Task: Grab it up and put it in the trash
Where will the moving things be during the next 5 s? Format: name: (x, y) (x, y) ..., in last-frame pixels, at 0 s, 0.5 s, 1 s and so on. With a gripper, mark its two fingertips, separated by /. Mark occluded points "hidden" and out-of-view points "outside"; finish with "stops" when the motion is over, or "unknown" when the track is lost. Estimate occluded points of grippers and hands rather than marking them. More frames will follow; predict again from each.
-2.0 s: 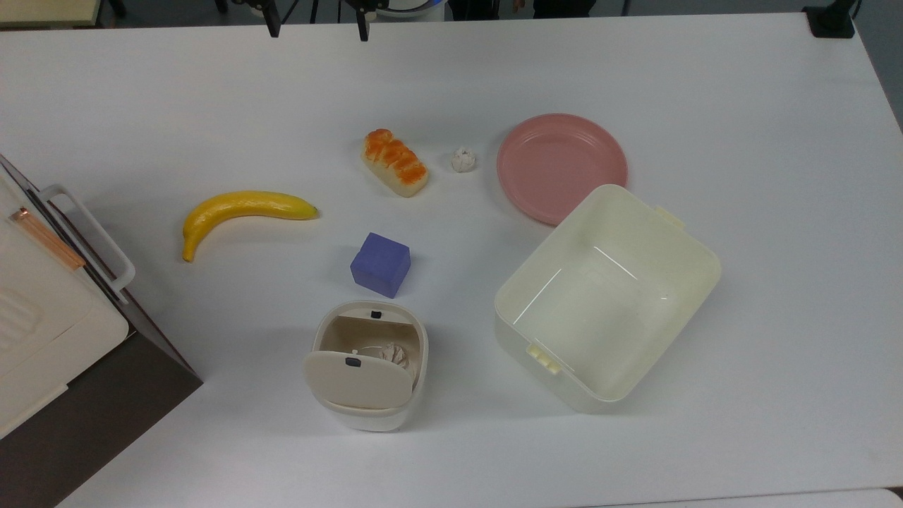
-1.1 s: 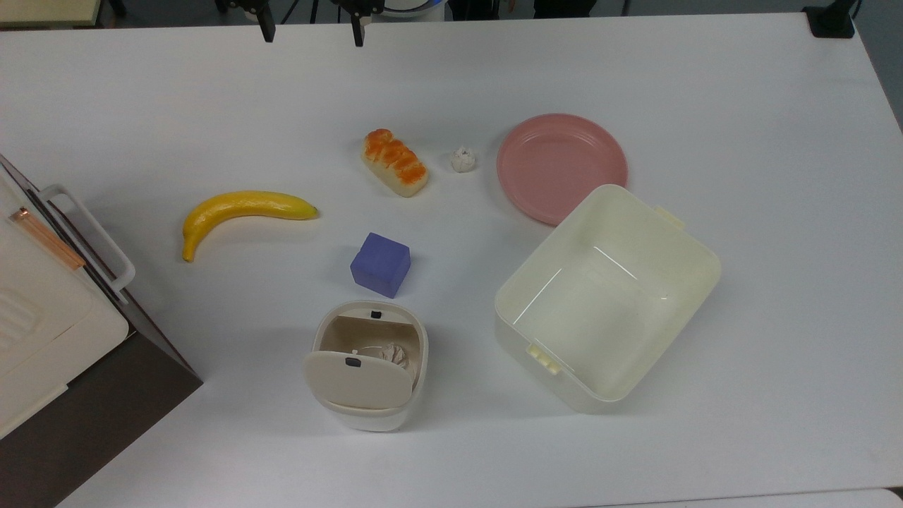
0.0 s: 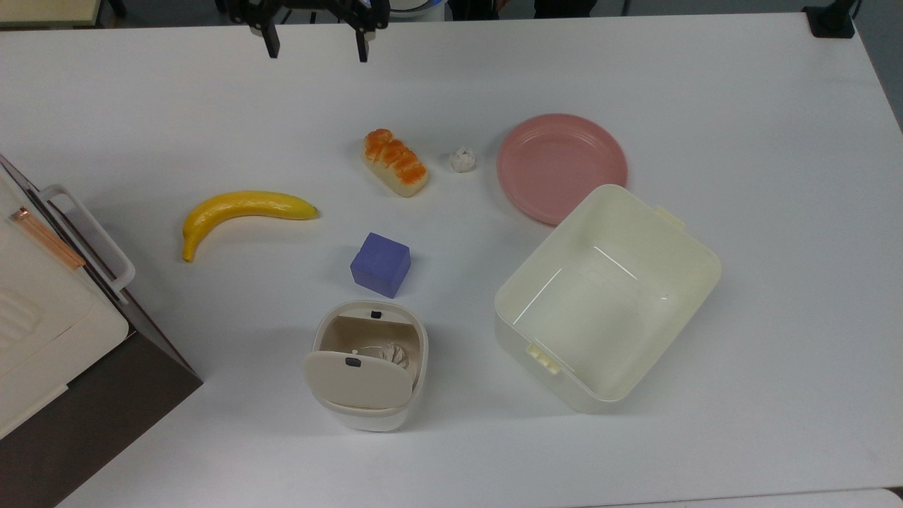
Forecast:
white crumpled paper ball: (463, 159) (463, 159) (463, 159) (463, 159) (463, 159) (463, 160) (462, 161) (460, 162) (461, 173) (473, 181) (474, 182)
gripper: (279, 54)/(360, 58) (388, 89)/(454, 83) (403, 100)/(454, 89) (413, 126)/(461, 118) (423, 143)/(472, 140) (426, 144)/(472, 142) (427, 146)/(468, 144) (428, 151)/(466, 149) (444, 160)/(448, 159) (437, 163)/(456, 160) (428, 164)/(474, 158)

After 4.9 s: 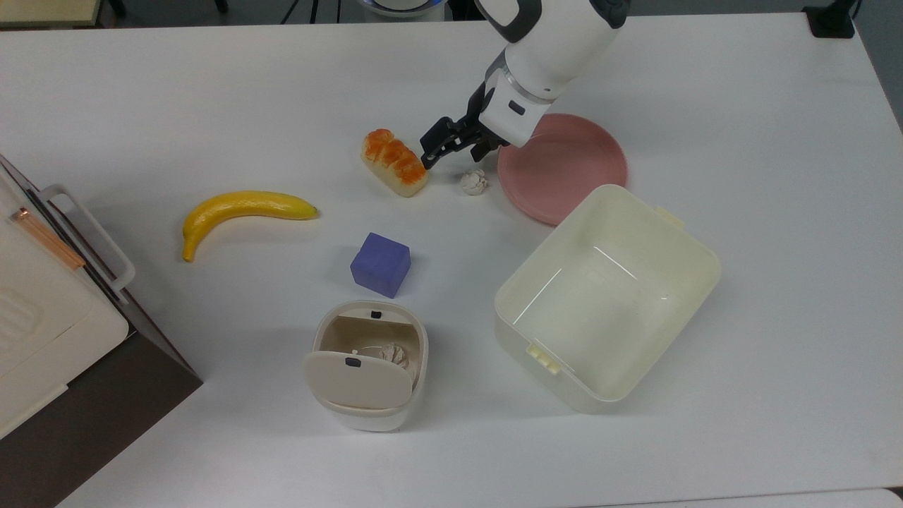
white crumpled paper ball: (474, 182) (473, 182) (473, 183) (474, 192) (464, 216) (423, 268) (386, 306) (388, 344) stops
pink plate: (562, 169) (564, 168) (556, 153) (539, 153) (531, 154) stops
gripper: (428, 164)/(473, 158) (437, 179)/(481, 168) (449, 194)/(482, 185) (460, 193)/(470, 190) (454, 214)/(468, 213) (404, 263)/(420, 266) (375, 320)/(391, 327) (353, 311)/(397, 336) (342, 269)/(411, 306) (331, 129)/(411, 142) (295, 34)/(375, 48)

